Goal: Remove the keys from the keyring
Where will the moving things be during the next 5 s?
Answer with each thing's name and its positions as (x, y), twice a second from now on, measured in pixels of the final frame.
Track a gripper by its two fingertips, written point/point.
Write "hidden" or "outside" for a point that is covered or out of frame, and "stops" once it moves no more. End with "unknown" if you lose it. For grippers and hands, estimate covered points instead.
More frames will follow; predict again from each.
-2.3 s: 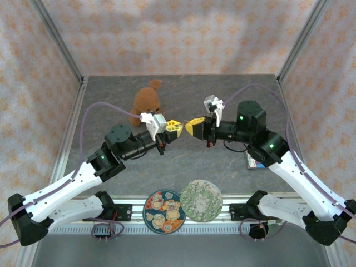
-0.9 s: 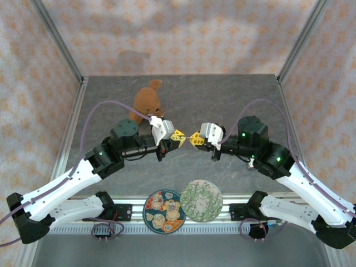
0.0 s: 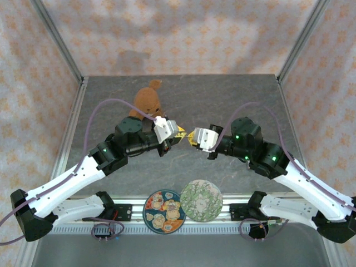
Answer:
keyring with key and blue tag: (185, 135) (184, 136) (174, 131) (169, 126) (169, 116) (168, 114) (168, 114) (169, 113) (170, 114) (170, 116) (171, 119)
robot's left gripper: (184, 130)/(184, 131) (182, 131)/(182, 131) (167, 119)/(174, 128) (157, 122)/(166, 134) (156, 114)/(168, 127) (163, 106)/(176, 120) (169, 105)/(176, 113) (171, 109)/(172, 109) (172, 114)/(172, 114) (173, 115)/(174, 116) (167, 114)/(175, 125)
robot's right gripper: (189, 138)/(189, 138) (186, 139)/(186, 139) (179, 133)/(179, 133) (174, 123)/(174, 123) (172, 113)/(172, 113) (171, 114)/(171, 114) (170, 114)/(170, 114) (172, 113)/(172, 113) (173, 115)/(173, 115) stops

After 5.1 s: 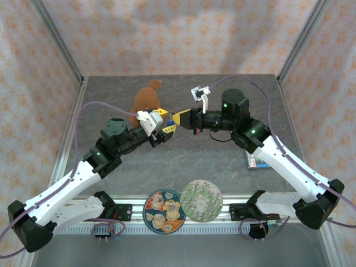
keyring with key and blue tag: (171, 119) (171, 118) (172, 116) (173, 115) (173, 113) (173, 113) (173, 113) (177, 116) (183, 122) (184, 129) (182, 131)
robot's left gripper: (168, 113)/(176, 124) (171, 111)/(177, 120) (173, 113)/(177, 119) (173, 109)/(178, 117) (174, 111)/(176, 114) (174, 112)/(176, 115) (173, 109)/(176, 114) (176, 113)/(176, 113) (182, 122)/(182, 122) (183, 127)/(183, 127) (182, 129)/(182, 129)
robot's right gripper: (174, 118)/(174, 118) (174, 118)/(174, 118) (175, 115)/(175, 115) (175, 115)/(175, 115) (177, 114)/(177, 114) (177, 115)/(177, 115) (177, 115)/(177, 115) (179, 115)/(179, 115) (189, 127)/(189, 127) (188, 133)/(189, 133) (186, 136)/(186, 136)

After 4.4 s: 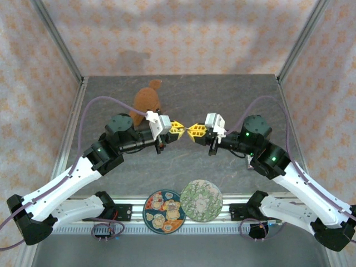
keyring with key and blue tag: (184, 129) (182, 131) (181, 133) (179, 134) (178, 134) (178, 134) (179, 134) (171, 128) hidden (159, 117) (156, 119)
robot's left gripper: (183, 126)/(183, 126) (182, 129)/(182, 129) (181, 129)/(181, 129) (178, 131)/(178, 131) (178, 130)/(178, 131) (177, 130)/(177, 130) (177, 130)/(177, 130) (174, 130)/(175, 130) (170, 125)/(170, 126) (161, 116)/(165, 121) (153, 110)/(163, 120)
robot's right gripper: (188, 132)/(188, 132) (186, 136)/(186, 136) (183, 137)/(183, 137) (180, 138)/(180, 138) (182, 139)/(182, 139) (180, 139)/(180, 139) (178, 140)/(178, 139) (172, 137)/(172, 137) (163, 131)/(163, 131) (162, 123)/(162, 123) (161, 120)/(161, 120)

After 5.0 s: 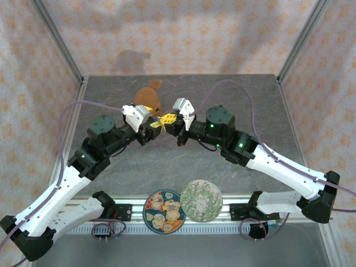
keyring with key and blue tag: (156, 119) (166, 116) (175, 106) (178, 103) (182, 99) (179, 99) (175, 101) (171, 102) stops
robot's left gripper: (153, 110)/(163, 120) (147, 112)/(160, 125) (141, 115)/(155, 124) (140, 114)/(154, 122) (140, 114)/(154, 122) (144, 99)/(153, 104) (157, 96)/(160, 98) (161, 102)/(163, 105) (161, 103)/(163, 107) (163, 103)/(165, 106) (165, 102)/(166, 105)
robot's right gripper: (161, 120)/(161, 120) (168, 115)/(168, 115) (178, 103)/(178, 103) (181, 100)/(181, 100) (188, 95)/(188, 95) (185, 91)/(185, 91) (182, 90)/(182, 90) (175, 98)/(175, 98) (174, 98)/(174, 98) (174, 99)/(174, 99) (173, 100)/(173, 100)

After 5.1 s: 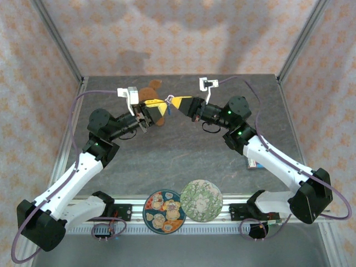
keyring with key and blue tag: (169, 104) (169, 103) (169, 103) (170, 104) (170, 107) (171, 111) (169, 111) (166, 109) (166, 106) (166, 102) (166, 102)
robot's left gripper: (165, 102)/(166, 104) (165, 102)/(165, 103) (166, 102)/(166, 102) (168, 104)/(168, 104) (167, 106)/(168, 106) (169, 111)/(169, 111) (169, 112)/(170, 112) (157, 113)/(162, 119) (154, 108)/(159, 113) (154, 103)/(158, 108) (157, 100)/(160, 105)
robot's right gripper: (173, 100)/(173, 100) (173, 100)/(173, 100) (172, 102)/(172, 102) (173, 103)/(173, 103) (171, 105)/(171, 105) (173, 110)/(173, 110) (173, 110)/(173, 110) (169, 106)/(169, 106) (169, 103)/(169, 103) (170, 98)/(170, 98) (167, 101)/(167, 101)

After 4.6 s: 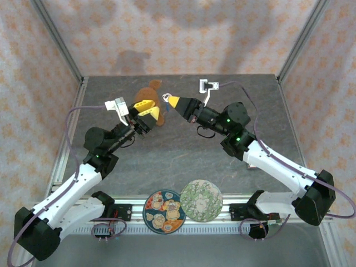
keyring with key and blue tag: (166, 102) (166, 102) (165, 103) (166, 103) (168, 104) (170, 107) (167, 106) (165, 109) (163, 111) (162, 112) (160, 113)
robot's left gripper: (154, 102)/(158, 107) (157, 99)/(160, 104) (161, 99)/(162, 101) (162, 99)/(163, 99) (165, 100)/(165, 100) (167, 104)/(167, 104) (166, 104)/(166, 104) (163, 105)/(164, 107) (151, 106)/(158, 114) (144, 104)/(152, 109) (149, 105)/(156, 110)
robot's right gripper: (169, 99)/(169, 99) (167, 101)/(167, 101) (167, 102)/(167, 102) (168, 101)/(168, 101) (170, 101)/(170, 101) (171, 106)/(171, 106) (168, 106)/(168, 106) (166, 107)/(166, 107) (165, 109)/(165, 109) (165, 110)/(165, 110) (163, 112)/(163, 112)

